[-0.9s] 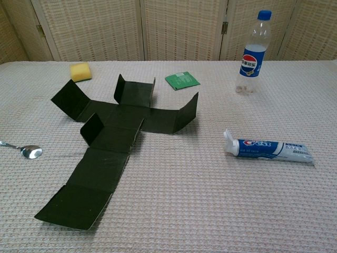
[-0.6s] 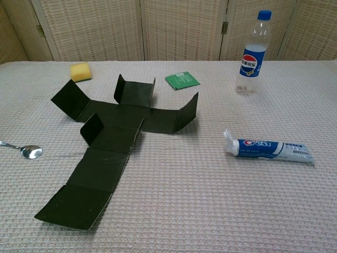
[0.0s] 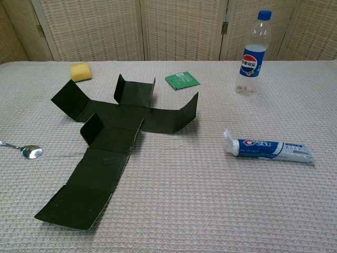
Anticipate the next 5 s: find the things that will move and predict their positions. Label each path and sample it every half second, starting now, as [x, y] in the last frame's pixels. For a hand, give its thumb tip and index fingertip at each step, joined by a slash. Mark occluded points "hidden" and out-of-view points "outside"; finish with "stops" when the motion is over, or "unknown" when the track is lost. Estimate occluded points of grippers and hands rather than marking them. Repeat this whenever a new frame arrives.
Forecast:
blue and white toothpaste tube: [267, 149] [267, 149] [267, 149] [267, 149] [264, 150] [247, 143] [211, 116] [191, 112] [185, 115] [182, 114] [179, 110]
left robot hand: outside outside outside outside outside outside [0, 107]/[60, 64] [28, 120]/[105, 84] [52, 137]/[133, 106] [52, 141]/[130, 109] [46, 139]/[122, 103]
right robot hand: outside [289, 141]/[260, 98] [267, 154]/[242, 122] [265, 157]/[245, 133] [259, 158]/[244, 140] [239, 148]/[227, 134] [204, 121]/[189, 109] [185, 119]/[169, 107] [179, 121]/[163, 110] [177, 120]/[161, 108] [173, 115]/[159, 100]

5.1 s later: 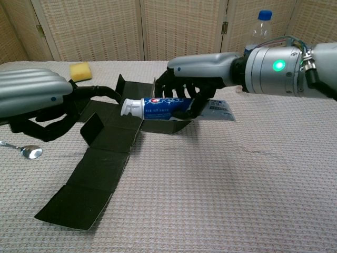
blue and white toothpaste tube: [179, 109] [164, 109] [131, 105] [102, 101] [92, 101] [91, 104] [111, 101] [182, 123] [203, 135] [204, 146] [204, 149]
left robot hand: [44, 138]/[121, 102] [45, 80]/[80, 39] [6, 20]/[62, 2] [37, 0]/[97, 1] [75, 3]/[116, 7] [97, 12]/[124, 10] [39, 0]/[108, 0] [60, 52]/[82, 26] [51, 71]/[60, 32] outside outside
right robot hand: [172, 113]/[158, 99] [161, 112]/[151, 92] [127, 110]/[121, 84] [97, 103]/[93, 79] [85, 102]/[84, 77] [84, 104]/[84, 79] [104, 101]/[104, 76] [173, 126]/[163, 108] [200, 131]/[177, 120] [243, 86]/[211, 72] outside

